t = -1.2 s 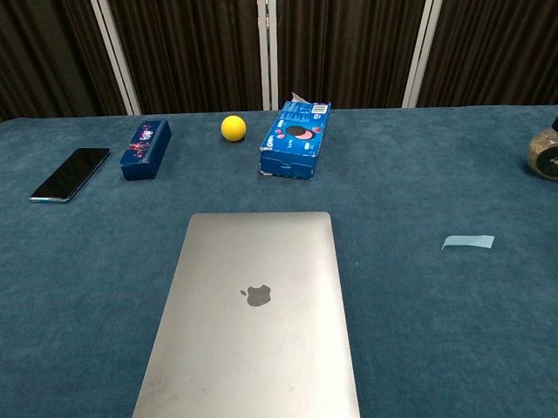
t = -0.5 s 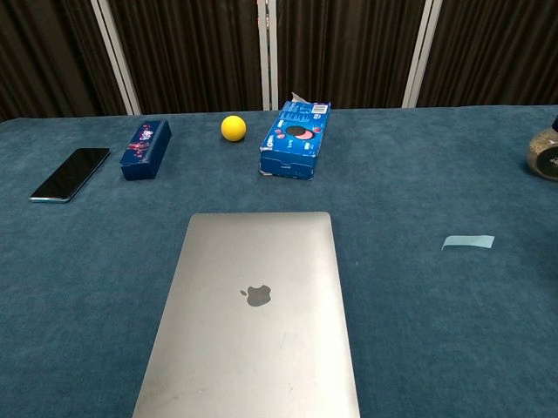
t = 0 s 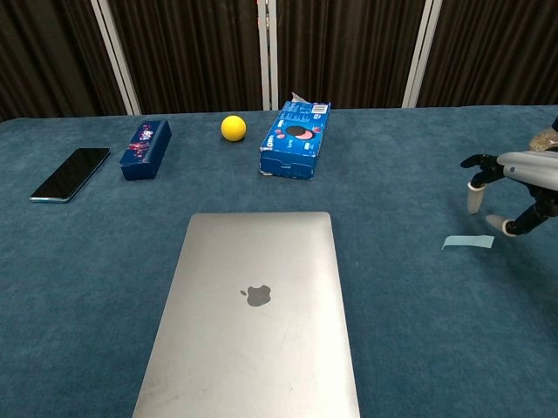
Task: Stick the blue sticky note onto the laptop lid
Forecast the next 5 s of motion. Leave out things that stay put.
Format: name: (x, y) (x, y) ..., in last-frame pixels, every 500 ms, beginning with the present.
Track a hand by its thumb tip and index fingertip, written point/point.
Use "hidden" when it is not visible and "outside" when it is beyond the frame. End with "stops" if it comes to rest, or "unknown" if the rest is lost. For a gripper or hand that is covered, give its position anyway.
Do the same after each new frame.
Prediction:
blue sticky note: (468, 241) (468, 241) (468, 241) (469, 242) (446, 234) (380, 223) (288, 238) (251, 249) (215, 243) stops
right robot hand: (487, 218)/(473, 212) (485, 239)/(472, 233) (486, 242)/(476, 236) (483, 241)/(478, 238) (455, 228)/(451, 226) (388, 212)/(384, 211) (293, 221)/(289, 222) (280, 240)/(239, 229) (289, 242)/(190, 204) (358, 211)/(262, 152) (511, 171)/(434, 77)

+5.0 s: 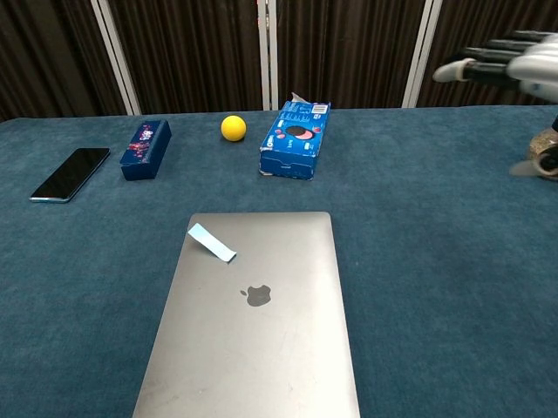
left robot hand: outside (23, 131)/(74, 159) (145, 179)/(175, 206) (194, 218)/(216, 243) (212, 231)/(231, 256) (209, 236)/(230, 259) (207, 237)/(229, 261) (207, 237)/(229, 262) (210, 235)/(231, 260) (214, 233)/(236, 256) (219, 230)/(241, 253)

